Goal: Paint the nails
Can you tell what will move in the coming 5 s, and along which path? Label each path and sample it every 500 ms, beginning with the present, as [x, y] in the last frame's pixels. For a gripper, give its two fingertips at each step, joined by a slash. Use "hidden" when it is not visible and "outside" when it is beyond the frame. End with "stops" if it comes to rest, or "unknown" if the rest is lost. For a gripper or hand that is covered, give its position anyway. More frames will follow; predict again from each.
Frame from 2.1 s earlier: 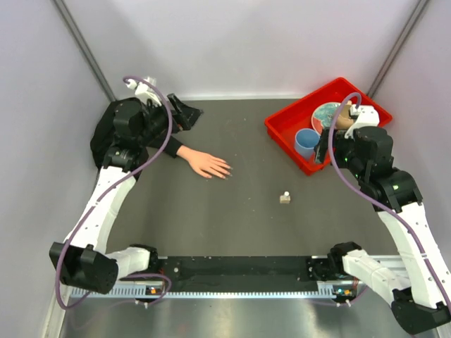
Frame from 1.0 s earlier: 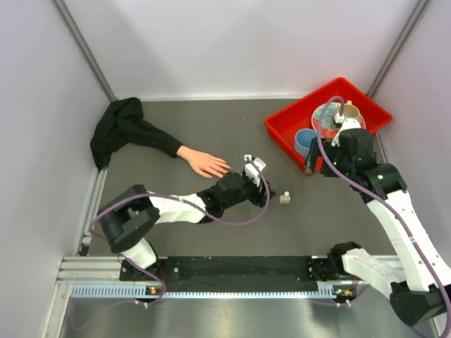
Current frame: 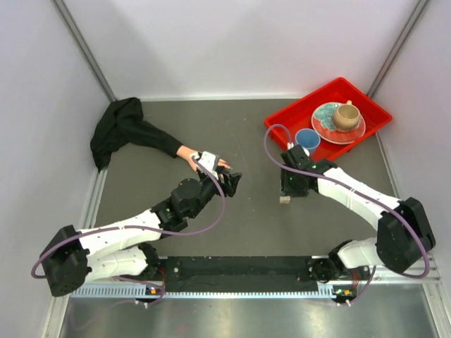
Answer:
beige nail polish bottle with white cap: [285, 199] [282, 189] [279, 180] [275, 180] [271, 189] [269, 188] [267, 187] [265, 186] [263, 185] [251, 174] [244, 172]
robot's left gripper: [224, 167]/[240, 173] [222, 168]/[238, 174] [231, 172]/[246, 184] [250, 181]/[256, 196] [258, 183]/[263, 196] [263, 184]/[267, 194] [265, 183]/[269, 194] [266, 184]/[269, 192] [267, 186]/[269, 191] [253, 176]/[256, 181] [242, 172]/[246, 176]
robot's right gripper: [283, 194]/[291, 194] [286, 194]/[289, 194] [286, 183]/[288, 183] [277, 177]/[279, 176] [272, 183]/[274, 183] [269, 182]/[272, 182] [268, 182]/[270, 182] [267, 183]/[269, 183] [259, 181]/[276, 178] [254, 172]/[271, 168] [245, 167]/[258, 165]

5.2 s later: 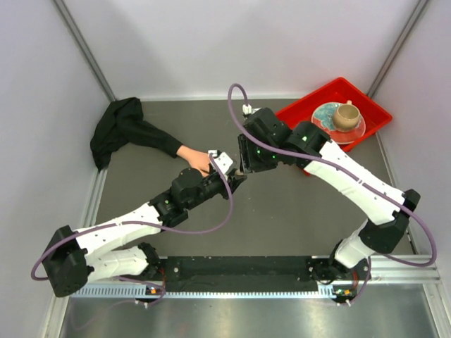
beige nail polish bottle with white cap: [241, 171] [242, 172] [244, 181] [248, 193] [245, 185] [242, 172] [245, 187] [246, 186] [245, 171] [243, 167] [245, 187]
robot's left gripper: [242, 172]/[245, 176] [242, 173]/[246, 177] [244, 178]/[247, 182] [252, 199]/[252, 204] [247, 176]/[250, 180] [244, 166]/[247, 170] [245, 185]/[247, 189] [251, 195]/[251, 201] [248, 168]/[251, 173] [245, 166]/[249, 170] [254, 198]/[253, 203]
robot's right gripper: [242, 169]/[252, 167] [240, 168]/[248, 166] [243, 172]/[245, 171] [245, 189]/[247, 187] [243, 170]/[256, 165] [239, 165]/[246, 163] [246, 181]/[247, 181] [243, 190]/[250, 180] [242, 161]/[246, 160] [242, 160]/[245, 159] [239, 189]/[241, 186]

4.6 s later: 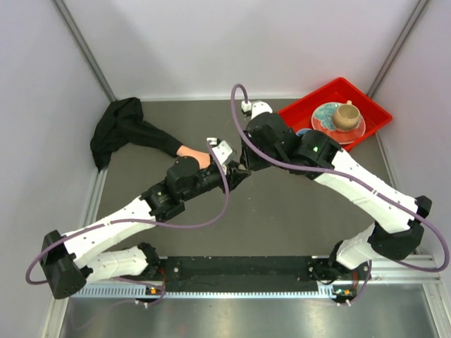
beige nail polish bottle with white cap: [243, 167] [245, 192] [239, 186] [233, 168] [234, 167] [234, 170] [237, 201] [231, 181] [227, 168] [228, 171] [229, 184]
robot's left gripper: [246, 167]/[250, 171] [256, 203]/[253, 208] [248, 187]/[248, 193] [238, 167]/[242, 171] [239, 168]/[243, 171] [238, 168]/[242, 172] [244, 206]/[243, 212] [233, 174]/[236, 180] [232, 170]/[236, 174] [232, 172]/[236, 176] [241, 213]/[239, 220]
robot's right gripper: [242, 160]/[245, 159] [238, 192]/[239, 189] [234, 185]/[238, 176] [235, 164]/[248, 158] [235, 162]/[242, 159] [233, 161]/[234, 161] [231, 198]/[231, 197] [229, 174]/[238, 167] [226, 166]/[236, 161] [228, 165]/[228, 165] [228, 206]/[228, 205]

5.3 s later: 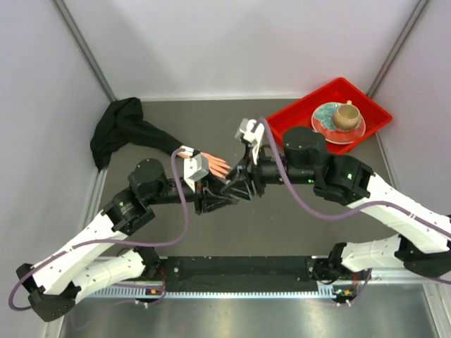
beige nail polish bottle with white cap: [230, 193] [226, 172] [228, 186] [235, 208] [231, 194] [227, 177] [228, 174] [231, 172] [231, 169] stops
robot's left gripper: [237, 193]/[238, 199] [230, 172]/[234, 176] [232, 186]/[235, 191] [240, 217]/[237, 224] [238, 187]/[239, 193] [233, 179]/[236, 184] [227, 172]/[233, 182] [231, 171]/[238, 182] [236, 170]/[239, 176] stops
robot's right gripper: [221, 190]/[225, 180] [220, 168]/[227, 163] [224, 178]/[224, 177] [227, 207]/[227, 206] [223, 185]/[227, 175] [222, 174]/[228, 168] [230, 169]/[231, 169] [231, 166]/[231, 165] stops

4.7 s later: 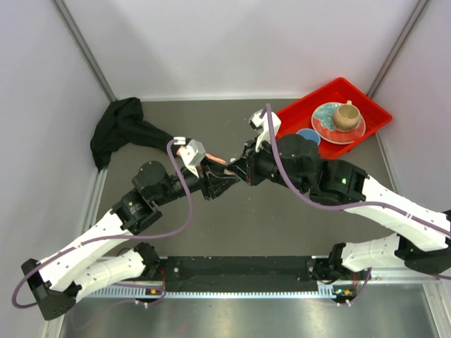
beige nail polish bottle with white cap: [230, 169] [229, 167] [227, 166] [225, 166] [234, 197] [229, 188] [219, 173] [214, 170] [214, 169] [215, 170] [219, 174]
robot's left gripper: [236, 169]/[240, 177] [237, 170]/[240, 176] [232, 166]/[235, 171] [231, 166]/[235, 171] [243, 199]/[243, 206] [240, 205]/[239, 212] [224, 174]/[228, 180] [218, 168]/[223, 173] [219, 168]/[224, 173] [224, 177]/[228, 182] [238, 220]/[235, 227]
robot's right gripper: [230, 165]/[231, 164] [230, 164]/[231, 164] [226, 159]/[239, 153] [226, 164]/[228, 163] [233, 194]/[234, 192] [228, 204]/[229, 195] [221, 169]/[229, 163] [213, 169]/[222, 164] [210, 167]/[217, 163] [215, 173]/[216, 172] [223, 213]/[223, 211]

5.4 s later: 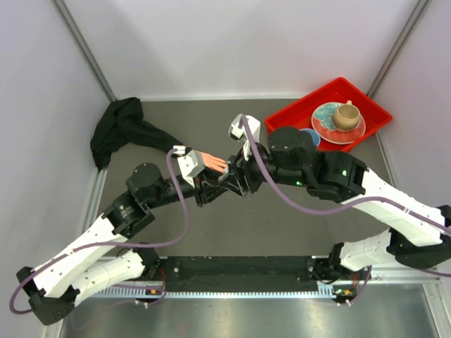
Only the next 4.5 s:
beige nail polish bottle with white cap: [223, 177] [218, 171] [219, 182] [226, 202] [223, 185] [217, 171] [218, 177] [224, 201] [223, 191] [218, 169]
robot's left gripper: [232, 178]/[234, 184] [223, 171]/[227, 176] [223, 172]/[227, 178] [238, 216]/[235, 223] [229, 177]/[232, 183] [222, 170]/[226, 175] [222, 171]/[226, 176] [237, 219]/[235, 226] [232, 186]/[234, 193] [223, 169]/[227, 174]
robot's right gripper: [220, 182]/[227, 172] [218, 169]/[223, 165] [216, 170]/[217, 169] [225, 209]/[225, 207] [224, 179]/[234, 169] [214, 165]/[224, 159] [215, 166]/[217, 165] [225, 211]/[224, 208] [221, 187]/[228, 175] [220, 164]/[230, 159]

